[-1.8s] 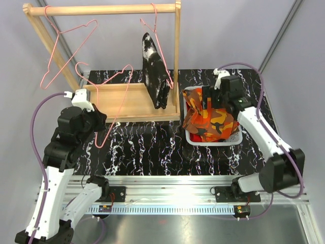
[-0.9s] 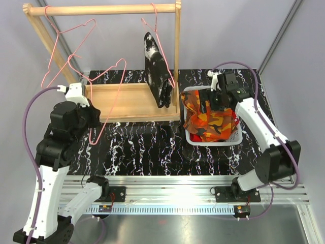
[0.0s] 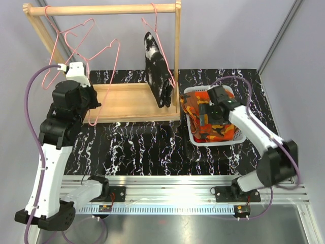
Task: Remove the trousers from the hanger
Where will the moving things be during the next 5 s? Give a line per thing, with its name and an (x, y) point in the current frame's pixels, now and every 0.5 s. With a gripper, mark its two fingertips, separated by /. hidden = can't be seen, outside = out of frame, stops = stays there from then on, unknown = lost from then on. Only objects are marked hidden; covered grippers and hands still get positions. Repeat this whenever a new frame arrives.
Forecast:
black and white trousers: (158, 72) (156, 73) (157, 72) (156, 72) (156, 72) (158, 72) (156, 72) (153, 71) (148, 70) (136, 76) (127, 85)
pink wire hanger: (99, 74) (94, 46) (86, 32) (82, 37) (80, 43) (83, 46) (85, 47) (85, 47) (85, 47) (83, 45) (80, 44)
pink wire hanger: (160, 47) (159, 47) (159, 47) (159, 47) (159, 47) (159, 47) (158, 46) (153, 45) (142, 45) (132, 45) (123, 46)
robot's left gripper: (95, 92)/(95, 92) (90, 67)/(90, 67) (84, 54)/(84, 54) (82, 65)/(84, 65) (72, 72)/(93, 65) (111, 69)/(131, 65) (150, 58)/(172, 58) (142, 56)/(150, 56) (143, 56)/(143, 56) (131, 54)/(131, 54) (122, 57)/(122, 57)
robot's right gripper: (203, 126)/(220, 125) (219, 106)/(238, 107) (214, 114)/(230, 112) (212, 116)/(228, 113) (219, 114)/(237, 112) (218, 117)/(235, 115) (216, 119)/(233, 117) (216, 122)/(232, 118) (214, 122)/(230, 118) (210, 118)/(225, 113) (184, 112)/(197, 105)

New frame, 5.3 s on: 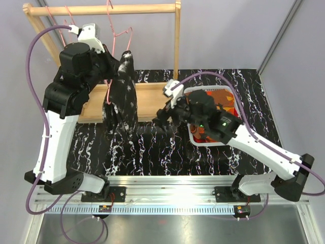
black and white trousers: (121, 98) (122, 108) (124, 105) (127, 103) (127, 103) (131, 108) (140, 112) (150, 95) (172, 60) (218, 80) (239, 100)
pink wire hanger: (79, 44) (81, 45) (83, 45) stops
pink wire hanger: (117, 53) (116, 69) (116, 67) (118, 66) (116, 66) (117, 73) (123, 81) (125, 85) (127, 91) (125, 92) (125, 99)
robot's left gripper: (118, 62)/(118, 62) (119, 79)/(119, 79) (121, 77)/(121, 77) (124, 78)/(124, 78) (124, 78)/(124, 78) (125, 82)/(125, 82) (124, 89)/(124, 88) (125, 92)/(125, 92) (126, 101)/(126, 101) (123, 102)/(123, 102) (125, 109)/(125, 109)
robot's right gripper: (153, 120)/(166, 104) (125, 125)/(138, 107) (121, 130)/(135, 111) (125, 121)/(141, 106) (126, 109)/(132, 104) (132, 109)/(133, 108) (145, 108)/(146, 106) (155, 95)/(156, 93) (180, 49)/(183, 48) (232, 64)/(234, 63) (253, 89)/(255, 88)

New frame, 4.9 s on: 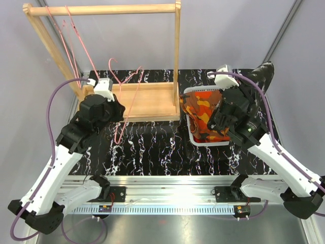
black and white trousers: (241, 99) (224, 108) (218, 109) (214, 112) (212, 113) (210, 108) stops
pink wire hanger: (85, 47) (85, 47) (86, 47) (85, 47) (85, 47) (85, 47) (84, 47) (84, 47) (82, 46) (77, 47) (76, 47)
pink wire hanger: (125, 98) (125, 102) (124, 104) (122, 104) (117, 97) (112, 86) (111, 73) (103, 51) (102, 47) (102, 47) (106, 46)
robot's left gripper: (124, 107)/(124, 107) (124, 111)/(124, 111) (122, 113)/(122, 113) (121, 114)/(121, 114) (116, 108)/(116, 108) (109, 96)/(109, 96) (112, 91)/(112, 91) (105, 63)/(105, 63) (102, 55)/(102, 55) (97, 65)/(108, 63) (85, 86)/(106, 82)
robot's right gripper: (253, 87)/(255, 86) (225, 91)/(226, 90) (207, 87)/(208, 86) (191, 97)/(209, 94) (196, 107)/(213, 108) (196, 103)/(212, 107) (207, 87)/(225, 91) (213, 99)/(232, 100) (205, 112)/(223, 112) (207, 112)/(224, 112) (219, 115)/(239, 115)

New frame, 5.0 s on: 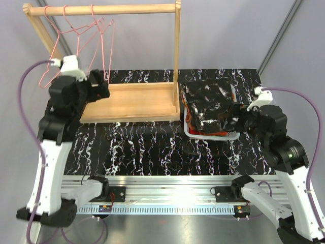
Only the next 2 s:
robot's left gripper: (85, 87)/(106, 82) (73, 125)/(96, 122) (71, 139)/(93, 137) stops
robot's right gripper: (219, 115)/(239, 115) (237, 125)/(259, 125) (249, 134)/(273, 136) (246, 135)/(270, 136) (244, 132)/(267, 134)

